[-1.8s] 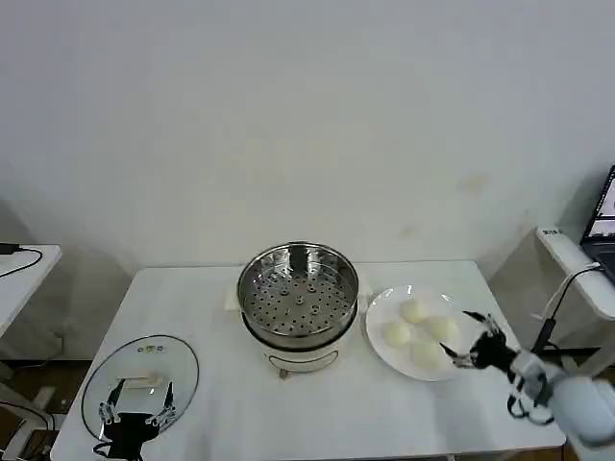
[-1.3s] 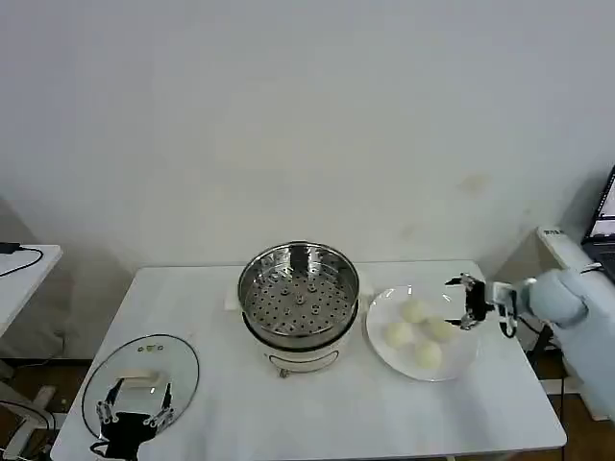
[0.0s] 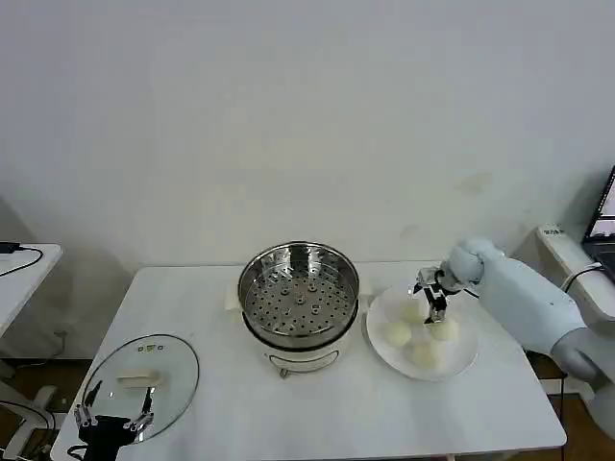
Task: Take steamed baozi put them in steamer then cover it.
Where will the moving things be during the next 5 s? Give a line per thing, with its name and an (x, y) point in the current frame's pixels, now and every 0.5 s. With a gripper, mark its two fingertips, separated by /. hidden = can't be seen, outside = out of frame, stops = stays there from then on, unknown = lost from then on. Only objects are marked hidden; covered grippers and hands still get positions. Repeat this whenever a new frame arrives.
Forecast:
white baozi: (413, 310) (413, 310) (410, 304) (399, 276) (387, 247) (368, 235) (337, 248) (306, 262) (294, 267) stops
robot's left gripper: (108, 376)/(151, 381) (107, 376)/(149, 381) (108, 378)/(150, 383) (113, 377)/(155, 383) (113, 374)/(155, 380) (104, 371)/(147, 376) (97, 372)/(140, 377) (95, 376)/(138, 380) (92, 375)/(136, 379) (93, 375)/(136, 379) (99, 373)/(143, 377)
robot's right gripper: (417, 326)/(408, 300) (411, 323)/(404, 303) (416, 320)/(410, 302) (420, 299)/(413, 280) (395, 253)/(386, 232) (333, 254)/(318, 236) (304, 274)/(285, 261) (303, 276)/(282, 267) (302, 278)/(281, 271) (308, 279)/(280, 270) (315, 258)/(287, 243)

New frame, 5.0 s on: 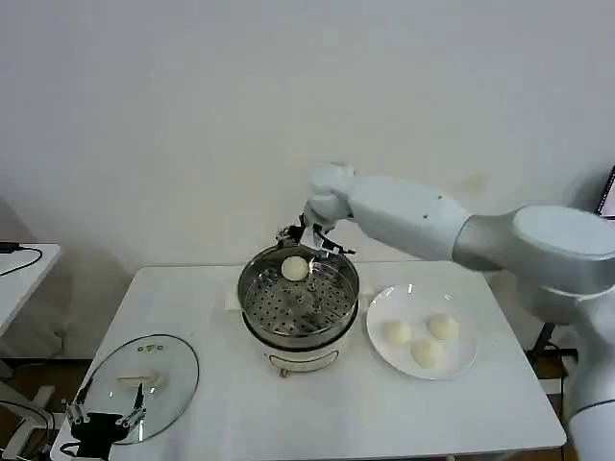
white baozi: (397, 333) (397, 333) (397, 333) (397, 333) (397, 333) (397, 333) (397, 331) (398, 327) (411, 293) (381, 254) (310, 267)
robot's left gripper: (99, 373)/(143, 377) (106, 367)/(149, 373) (108, 363)/(151, 371) (99, 364)/(143, 370) (95, 365)/(140, 371) (93, 366)/(137, 371) (92, 367)/(136, 373) (93, 366)/(137, 371) (101, 358)/(144, 365) (101, 355)/(144, 362) (98, 352)/(141, 358)
robot's right gripper: (315, 258)/(287, 243) (399, 267)/(377, 242) (437, 329)/(421, 300) (420, 350)/(408, 321) (405, 349)/(394, 321) (399, 348)/(389, 321) (396, 345)/(388, 323) (402, 338)/(394, 316) (410, 295)/(402, 272) (364, 268)/(357, 243) (294, 291)/(289, 266)

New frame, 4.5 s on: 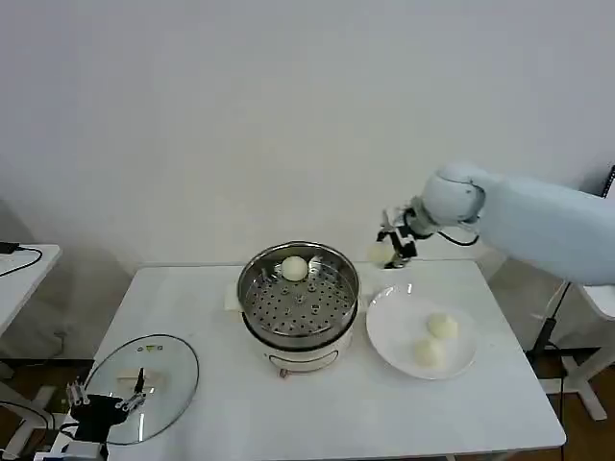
white baozi: (381, 254) (310, 267) (273, 287) (267, 295) stops
robot's right gripper: (364, 268)/(357, 243) (294, 291)/(289, 266) (267, 307)/(263, 282) (263, 312)/(260, 285) (270, 304)/(266, 274) (327, 278)/(319, 247) (419, 297)/(408, 265) (455, 348)/(443, 317) (450, 372)/(438, 341) (432, 370)/(421, 341) (428, 368)/(420, 345)

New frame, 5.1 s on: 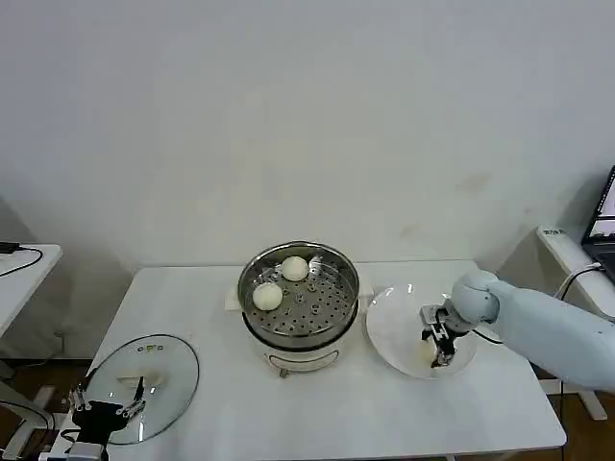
white baozi: (429, 352) (427, 316) (425, 280) (388, 254) (328, 275) (303, 299) (296, 312) stops
robot's left gripper: (102, 363)/(144, 370) (103, 364)/(144, 371) (103, 358)/(145, 365) (100, 359)/(142, 366) (92, 361)/(135, 366) (85, 364)/(129, 369) (84, 365)/(128, 370) (85, 365)/(129, 370) (86, 364)/(129, 369) (90, 359)/(133, 364) (97, 350)/(139, 357)
robot's right gripper: (427, 367)/(420, 346) (431, 354)/(425, 334) (433, 297)/(426, 276) (372, 261)/(363, 240) (316, 289)/(300, 272) (311, 313)/(291, 300) (308, 323)/(287, 313) (309, 329)/(288, 321) (314, 330)/(283, 319) (325, 297)/(296, 281) (405, 261)/(385, 234)

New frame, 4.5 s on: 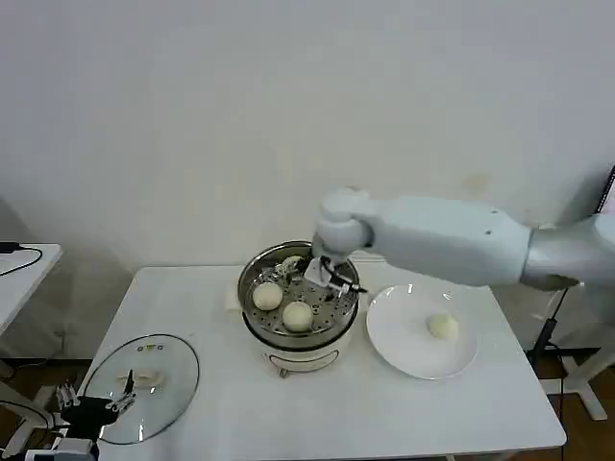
white baozi: (442, 326) (442, 326) (442, 326) (442, 326) (442, 326) (442, 325) (442, 322) (445, 310) (422, 264) (362, 250) (328, 271)
robot's left gripper: (90, 359)/(133, 364) (97, 350)/(139, 357) (100, 350)/(142, 358) (100, 356)/(141, 364) (96, 359)/(138, 367) (95, 360)/(137, 368) (95, 361)/(137, 369) (95, 360)/(137, 367) (100, 356)/(141, 363) (96, 353)/(138, 360) (95, 351)/(137, 358)
robot's right gripper: (325, 297)/(296, 281) (405, 261)/(385, 234) (460, 296)/(448, 266) (460, 334)/(450, 305) (449, 338)/(440, 311) (446, 341)/(438, 314) (444, 339)/(438, 319) (447, 325)/(442, 305) (424, 272)/(419, 251) (357, 261)/(351, 238) (326, 289)/(322, 266)

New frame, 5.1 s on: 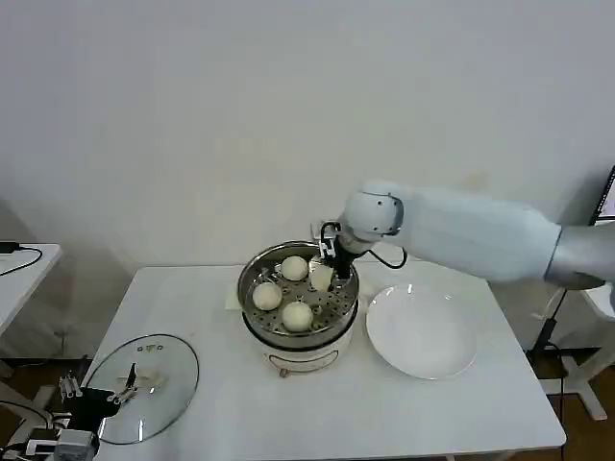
robot's left gripper: (94, 350)/(136, 357) (91, 351)/(133, 358) (91, 352)/(133, 359) (90, 352)/(133, 359) (91, 352)/(133, 359) (96, 354)/(137, 361) (101, 353)/(141, 361) (100, 346)/(139, 357) (95, 368)/(125, 387) (124, 374)/(140, 396) (144, 359)/(156, 382)
robot's right gripper: (325, 294)/(322, 271) (325, 304)/(322, 282) (325, 300)/(322, 279) (323, 303)/(320, 274) (323, 292)/(321, 262) (323, 275)/(324, 242) (332, 251)/(347, 218) (402, 240)/(435, 220) (476, 290)/(516, 281) (484, 320)/(524, 315) (494, 332)/(534, 328)

